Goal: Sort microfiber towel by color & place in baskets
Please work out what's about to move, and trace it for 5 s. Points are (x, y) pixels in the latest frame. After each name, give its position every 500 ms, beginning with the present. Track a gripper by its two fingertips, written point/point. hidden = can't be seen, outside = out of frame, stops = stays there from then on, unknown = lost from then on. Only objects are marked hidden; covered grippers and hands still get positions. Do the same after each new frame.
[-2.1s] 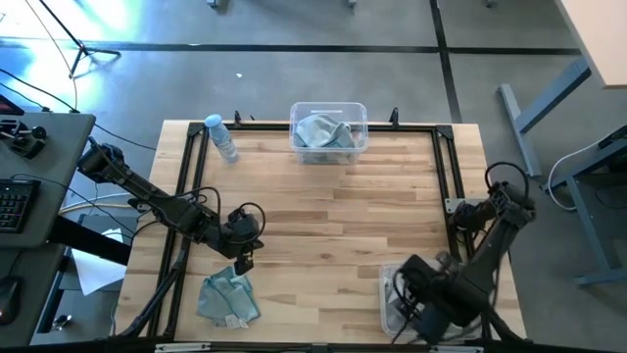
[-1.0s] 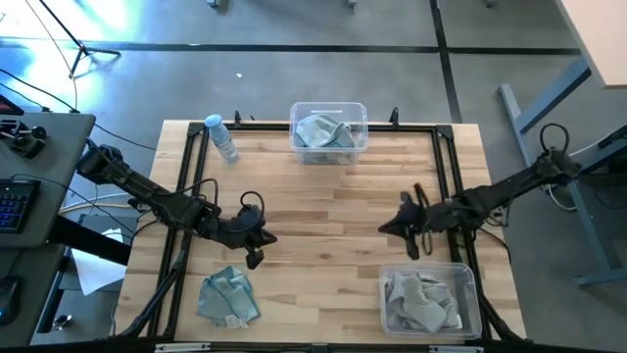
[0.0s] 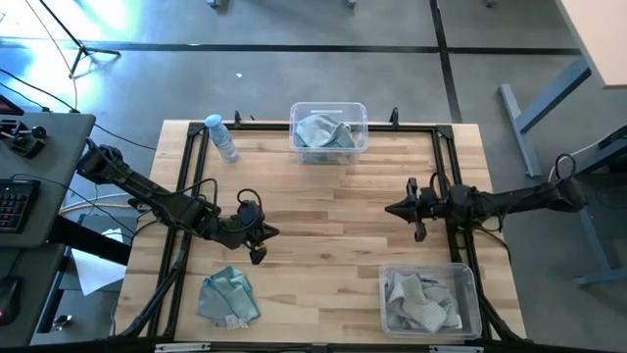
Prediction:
robot's left gripper: (279, 232)/(279, 232) (279, 232)/(279, 232) (279, 232)/(279, 232) (279, 232)/(279, 232) (279, 232)/(279, 232) (275, 220)/(280, 223) (251, 232)/(256, 234) (215, 257)/(219, 258) (204, 283)/(207, 284) (207, 285)/(211, 287) (207, 278)/(217, 288)
robot's right gripper: (385, 209)/(385, 209) (394, 202)/(394, 202) (398, 198)/(398, 198) (395, 203)/(395, 203) stops

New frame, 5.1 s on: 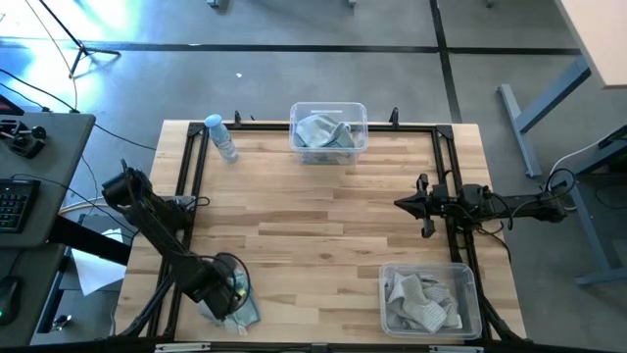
teal microfiber towel: (229, 300) (235, 298) (264, 257) (301, 191) (325, 123) (331, 116) (332, 126) (332, 130) stops
robot's left gripper: (211, 281)/(222, 291) (221, 283)/(227, 289) (255, 257)/(255, 257) (295, 187)/(295, 187) (317, 109)/(317, 109) (322, 102)/(322, 102) (330, 127)/(330, 127) (324, 129)/(326, 129) (332, 133)/(334, 133) (335, 138)/(339, 139) (334, 132)/(342, 134)

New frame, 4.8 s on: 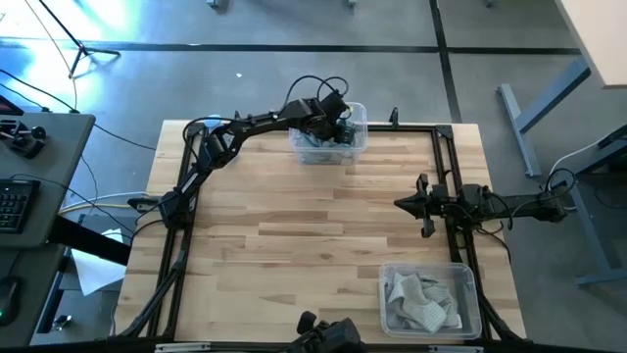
robot's left gripper: (334, 138)/(342, 140) (334, 121)/(342, 124) (343, 129)/(345, 130) (364, 169)/(364, 169) (357, 189)/(357, 189) (337, 201)/(337, 201) (302, 206)/(302, 206) (269, 212)/(269, 212) (252, 211)/(252, 211) (242, 210)/(242, 210) (246, 207)/(246, 207)

